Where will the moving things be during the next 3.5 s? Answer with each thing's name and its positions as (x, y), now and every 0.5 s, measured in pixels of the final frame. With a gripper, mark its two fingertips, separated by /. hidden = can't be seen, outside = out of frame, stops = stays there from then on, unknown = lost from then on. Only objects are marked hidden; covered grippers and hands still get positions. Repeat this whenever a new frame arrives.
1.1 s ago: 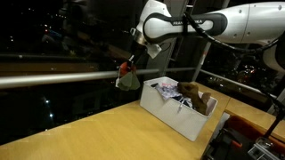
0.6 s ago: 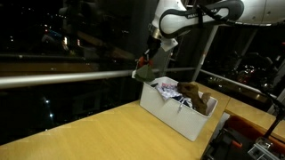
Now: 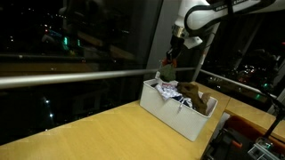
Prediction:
red plush vegetable with green leaves: (168, 70) (182, 76) (192, 83) (195, 94) (199, 100) (203, 101) (206, 104) (206, 104)
brown plush toy: (194, 96) (194, 98) (194, 99) (194, 102) stops
gripper: (171, 64)/(169, 65) (188, 72)/(186, 72) (198, 86)/(197, 86) (203, 98)/(202, 99) (204, 96)/(201, 101) (215, 88)/(211, 93) (227, 65)/(223, 66) (227, 52)/(222, 51)

